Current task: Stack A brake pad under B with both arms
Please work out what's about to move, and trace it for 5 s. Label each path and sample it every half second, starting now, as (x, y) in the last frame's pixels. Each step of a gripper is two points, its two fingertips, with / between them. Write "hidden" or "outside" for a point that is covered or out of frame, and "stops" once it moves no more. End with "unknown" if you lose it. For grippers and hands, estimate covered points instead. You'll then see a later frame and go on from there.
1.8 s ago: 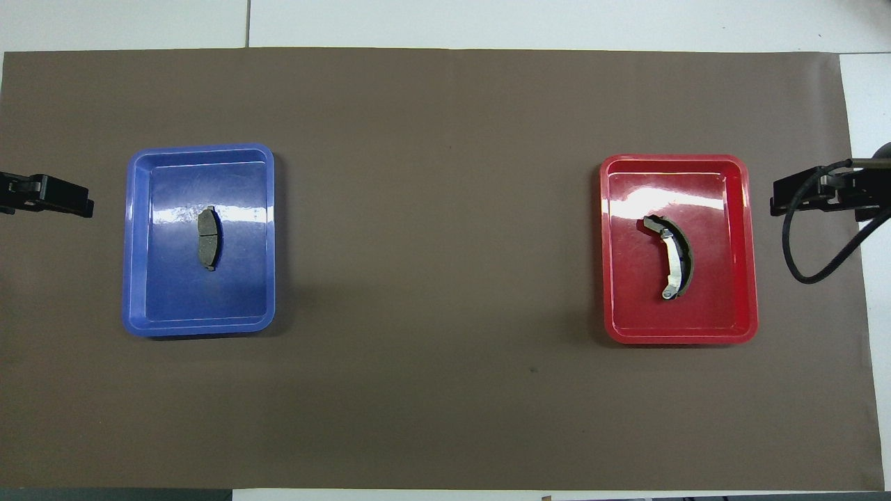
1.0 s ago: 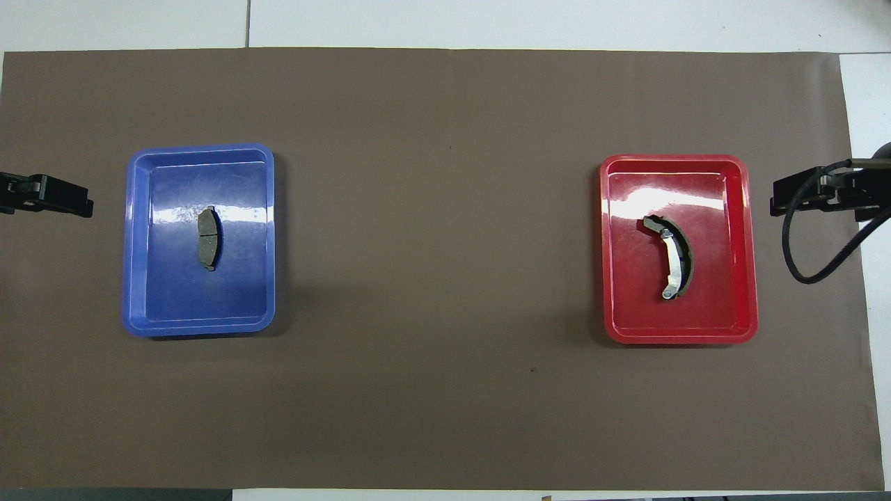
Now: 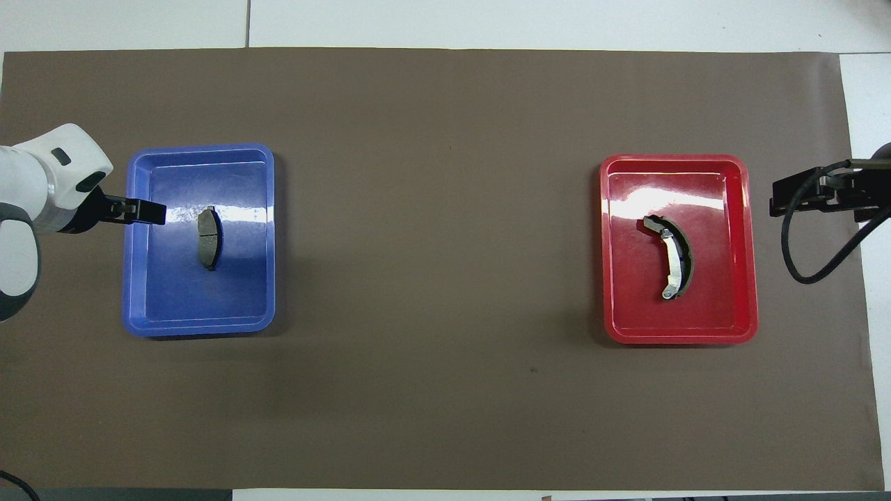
small dark brake pad: (209, 238) (209, 238) (211, 238) (204, 234) (240, 223) (336, 233) (414, 242) (414, 242) (414, 242) (414, 242) hidden
curved silver and black brake shoe: (671, 256) (671, 256) (671, 256) (671, 256) (671, 256) (670, 254) (671, 246) (643, 232) (588, 224) (474, 230) (420, 241)
robot's left gripper: (154, 213)/(95, 209) (198, 223)/(146, 219) (221, 235)/(179, 234) (216, 231)/(195, 232) (230, 211)/(206, 211) (361, 233)/(339, 233) (421, 239)/(400, 240) (434, 236)/(387, 236) (353, 213)/(300, 215) (229, 207)/(172, 203) (127, 215)/(62, 212)
robot's right gripper: (858, 211)/(778, 206) (821, 216)/(748, 212) (715, 231)/(661, 230) (702, 246)/(653, 248) (699, 251)/(651, 253) (685, 250)/(658, 252) (685, 244)/(663, 244) (675, 227)/(652, 228) (604, 222)/(580, 220) (491, 230)/(467, 226) (442, 243)/(419, 239)

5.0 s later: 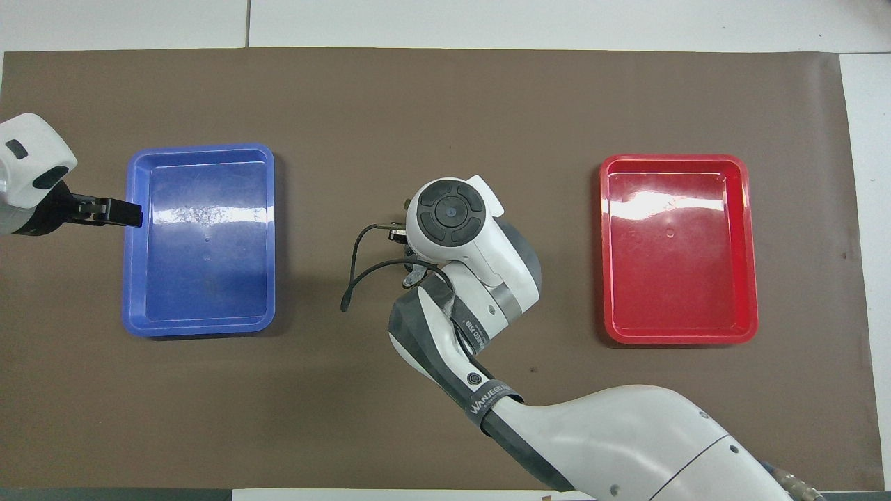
robot's left gripper: (131, 215)/(67, 211) (84, 215)/(13, 213) (75, 219)/(4, 217) stops
robot's right gripper: (442, 243)/(419, 240) (436, 241)/(415, 239) (433, 243)/(411, 241) (434, 243)/(412, 240) (437, 244)/(408, 241) (454, 238)/(406, 234) (467, 219)/(418, 213) (559, 174)/(500, 161) (741, 170)/(667, 162) (848, 208)/(767, 198) (879, 221)/(799, 210)

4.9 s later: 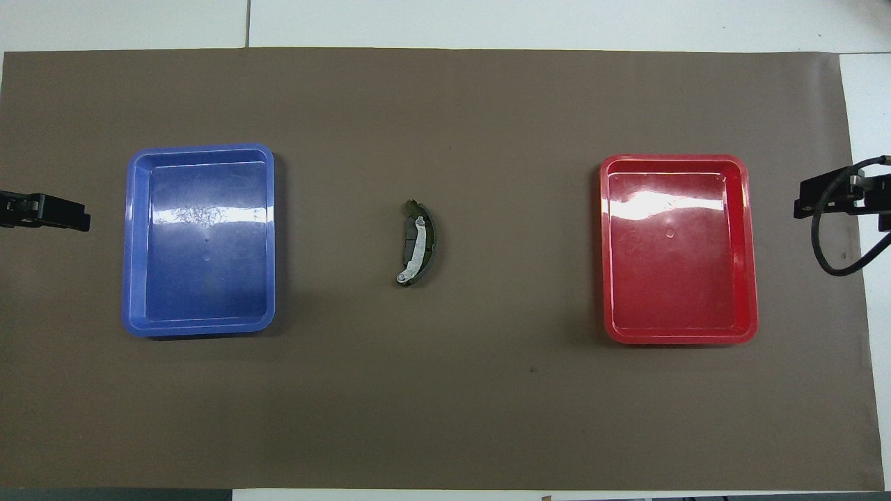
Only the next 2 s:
robot's right gripper: (883, 220)/(803, 208) (881, 232)/(798, 222) (876, 227)/(793, 223) stops

